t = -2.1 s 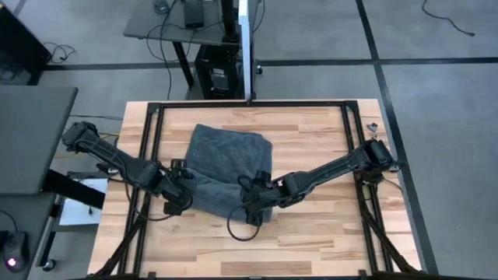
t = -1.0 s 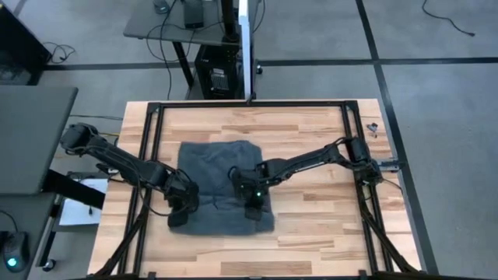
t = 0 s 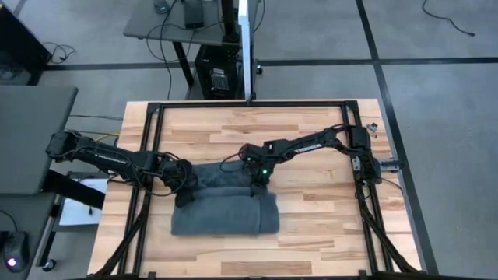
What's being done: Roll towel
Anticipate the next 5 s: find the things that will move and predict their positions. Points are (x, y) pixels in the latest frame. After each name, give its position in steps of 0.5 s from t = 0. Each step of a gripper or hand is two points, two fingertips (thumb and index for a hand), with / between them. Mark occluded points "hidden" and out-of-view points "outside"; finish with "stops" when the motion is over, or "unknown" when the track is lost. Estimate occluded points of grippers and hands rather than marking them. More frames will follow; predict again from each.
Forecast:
dark gray towel: (224, 200) (222, 197) (217, 192) (213, 189) (211, 189) (208, 187) (209, 185) (205, 187) stops
robot's left gripper: (192, 200)/(192, 201) (189, 193)/(190, 196) (187, 176)/(188, 179) (179, 186)/(181, 189) (179, 186)/(181, 188) (172, 178)/(173, 181) (181, 176)/(182, 179) (177, 193)/(178, 196) (190, 189)/(191, 192) (192, 202)/(193, 210) (182, 212)/(184, 221)
robot's right gripper: (253, 195)/(253, 194) (250, 187)/(251, 183) (241, 166)/(241, 161) (238, 185)/(239, 180) (214, 191)/(214, 189) (215, 194)/(215, 194) (214, 187)/(214, 187) (214, 187)/(214, 187) (217, 159)/(218, 159) (232, 185)/(229, 173) (235, 197)/(230, 181)

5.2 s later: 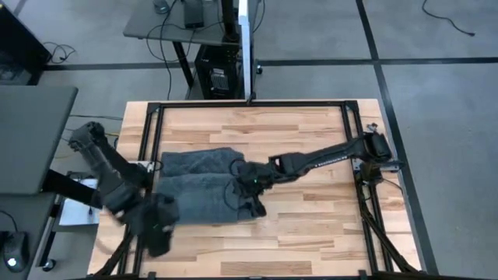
dark gray towel: (205, 187) (205, 187) (205, 187) (205, 187) (206, 187) (207, 184) (207, 193) (207, 202) (208, 192) (208, 183) (207, 182)
robot's left gripper: (174, 223)/(175, 233) (161, 240)/(159, 252) (172, 215)/(173, 229) (171, 212)/(174, 224) (175, 210)/(177, 222) (178, 208)/(179, 212) (171, 238)/(171, 238) (170, 226)/(170, 226) (177, 180)/(177, 180) (179, 173)/(181, 175) (177, 170)/(181, 174)
robot's right gripper: (237, 207)/(233, 192) (239, 231)/(237, 214) (230, 229)/(232, 212) (223, 222)/(224, 205) (227, 214)/(228, 199) (229, 215)/(230, 206) (233, 243)/(233, 243) (229, 226)/(229, 226) (235, 182)/(235, 182) (237, 171)/(238, 168) (213, 163)/(213, 157)

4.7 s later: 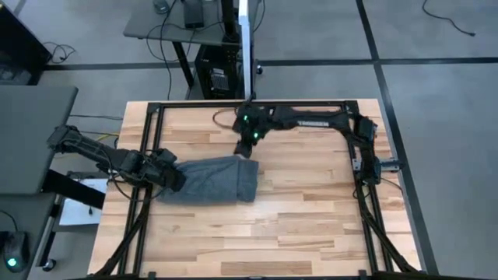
robot's left gripper: (177, 171)/(181, 174) (177, 172)/(180, 176) (172, 164)/(174, 169) (175, 170)/(177, 173) (172, 178)/(174, 180) (172, 177)/(174, 179) (173, 177)/(175, 179) (170, 176)/(173, 179) (181, 169)/(182, 172) (188, 164)/(188, 164) (191, 164)/(191, 164)
robot's right gripper: (234, 158)/(236, 154) (201, 173)/(203, 166) (209, 179)/(209, 179) (209, 180)/(209, 180) (214, 179)/(214, 179) (211, 172)/(211, 172) (215, 187)/(215, 187) (214, 183)/(214, 183) (210, 166)/(210, 166) (259, 165)/(259, 165) (279, 180)/(279, 180)

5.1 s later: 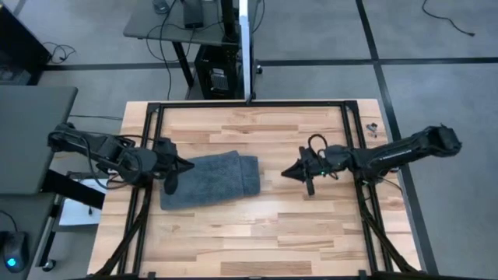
human hand: outside outside outside outside outside outside outside outside (0, 271)/(9, 252) (0, 263)/(4, 243) (0, 262)/(4, 243)
robot's left gripper: (194, 165)/(194, 165) (201, 172)/(201, 172) (201, 171)/(201, 171) (201, 171)/(202, 171) (204, 166)/(204, 167) (196, 187)/(196, 188) (194, 179)/(194, 179) stops
robot's right gripper: (280, 176)/(280, 176) (297, 159)/(297, 159) (305, 153)/(305, 153) (311, 150)/(311, 150) stops

